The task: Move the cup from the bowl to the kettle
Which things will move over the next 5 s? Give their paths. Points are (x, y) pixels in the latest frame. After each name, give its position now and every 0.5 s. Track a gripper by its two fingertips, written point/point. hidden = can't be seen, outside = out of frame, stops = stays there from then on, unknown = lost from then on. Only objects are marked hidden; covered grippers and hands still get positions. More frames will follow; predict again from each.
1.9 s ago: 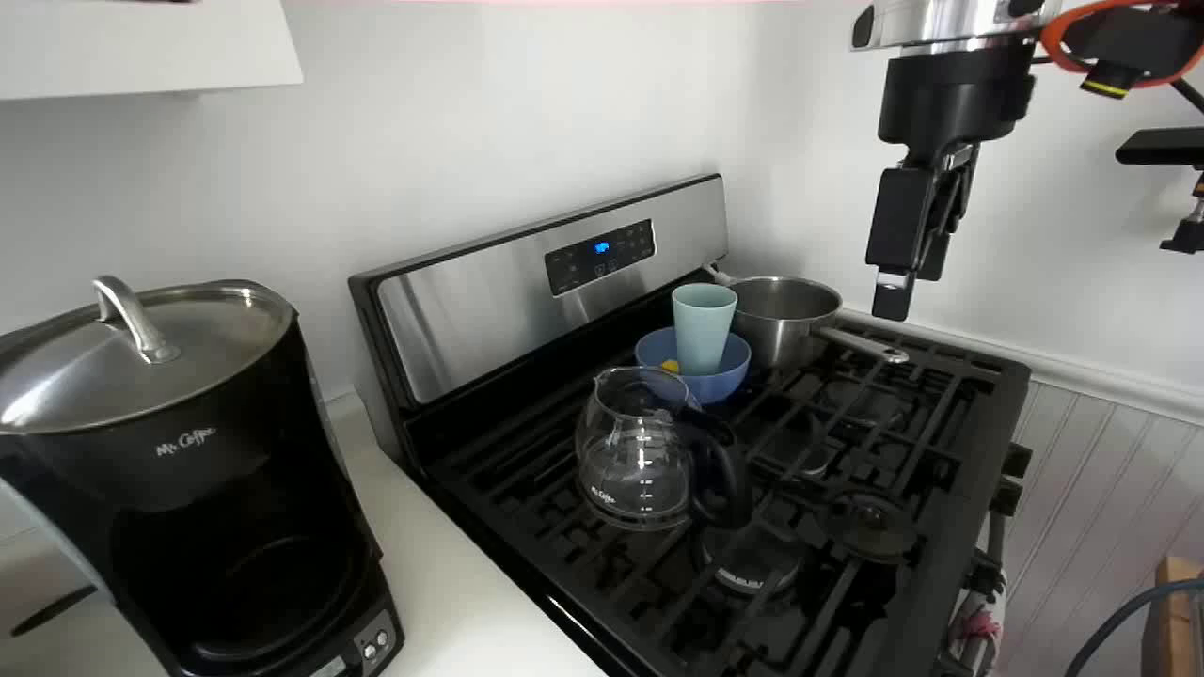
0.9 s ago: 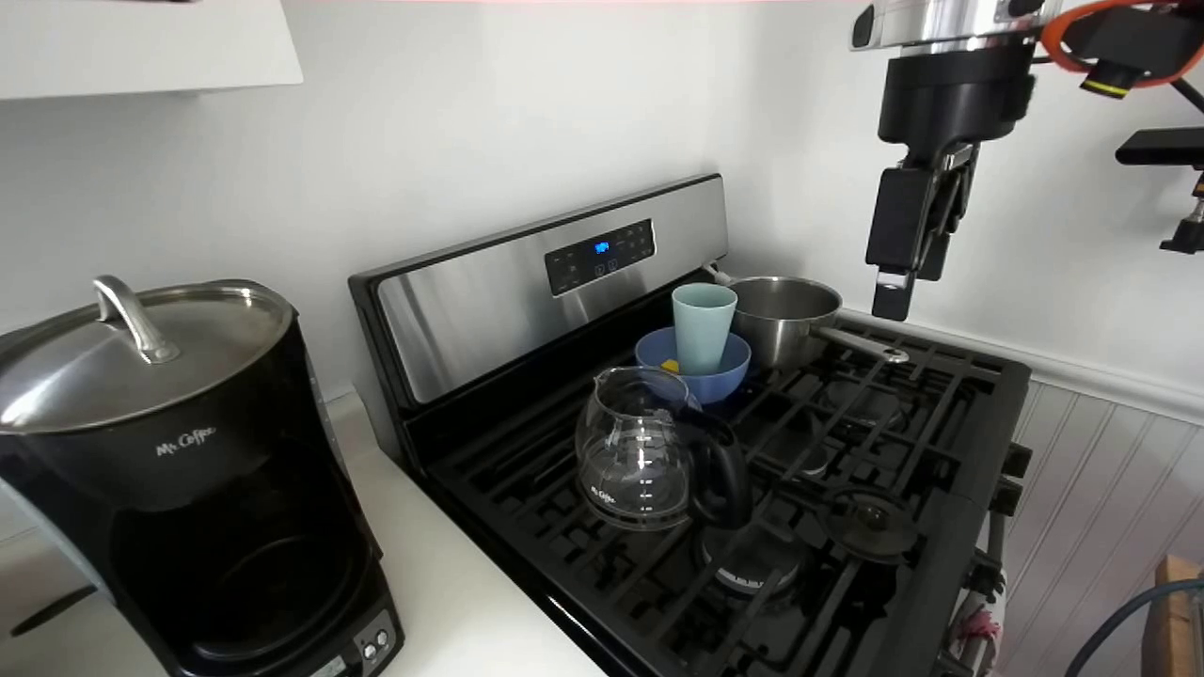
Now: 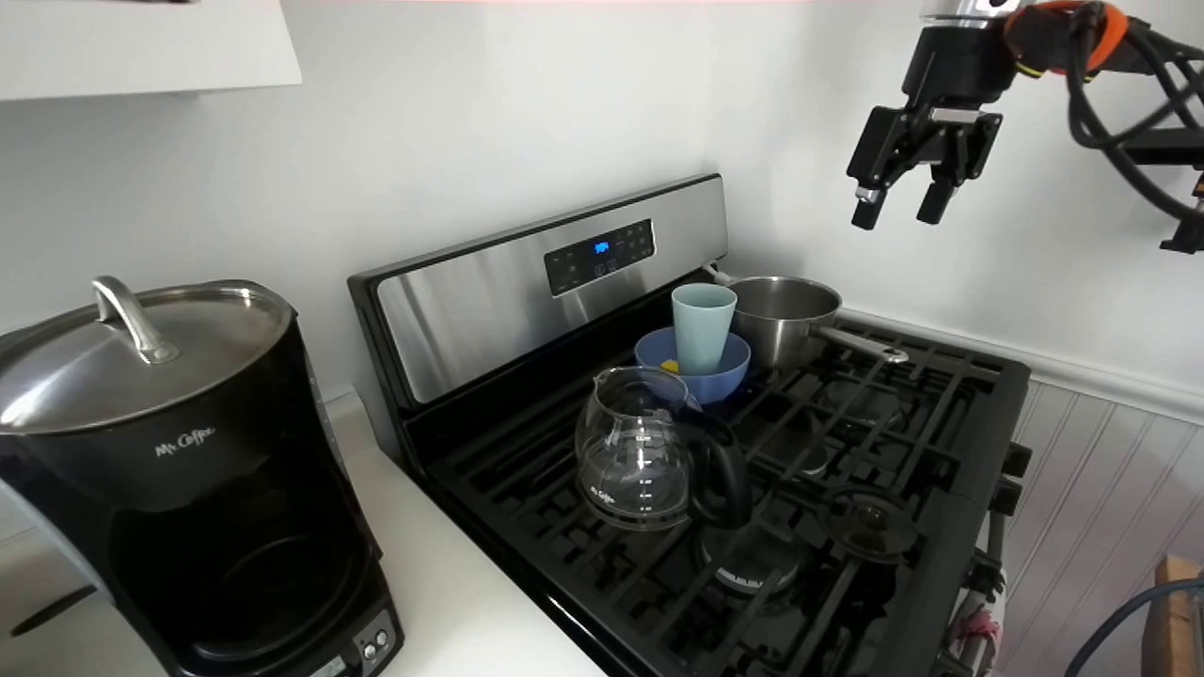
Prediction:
light blue plastic cup: (702, 331) (702, 331) (702, 331) (702, 331) (702, 331) (702, 331) (691, 330) (691, 328) (746, 299) (810, 269) (824, 243)
gripper: (925, 222)/(864, 229) (857, 232)/(789, 234) (849, 245)/(779, 248) (801, 293)/(732, 292) (767, 299)/(702, 292) (746, 302)/(696, 293) (723, 312)/(705, 308) (720, 312)/(717, 311) (780, 273)/(777, 273) (873, 232)/(869, 232) (891, 201)/(885, 201)

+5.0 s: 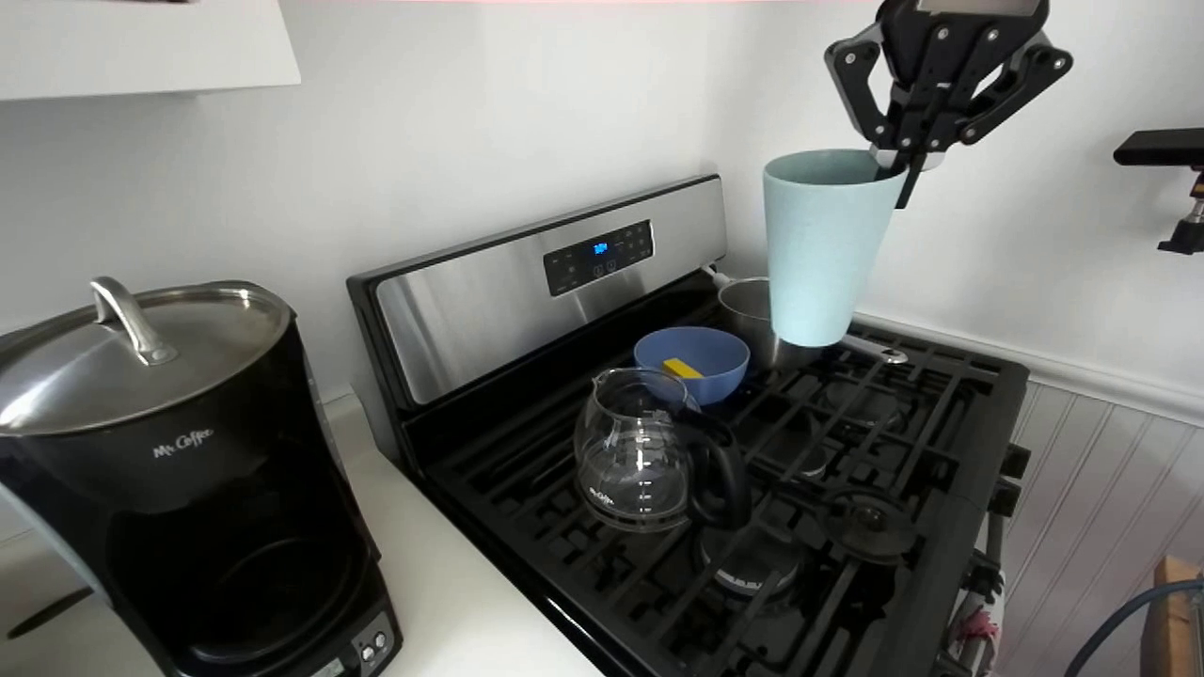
light blue plastic cup: (824, 243) (716, 216) (707, 233) (673, 275) (638, 316) (628, 345) (643, 372) (633, 385) (632, 389) (636, 434) (636, 434)
gripper: (891, 201)/(885, 201) (777, 184)/(772, 183) (765, 203)/(760, 202) (712, 244)/(707, 243) (674, 292)/(670, 292) (671, 314)/(667, 314) (686, 341)/(682, 341) (676, 356)/(672, 356) (669, 357)/(665, 357) (683, 367)/(659, 367) (699, 346)/(631, 344)

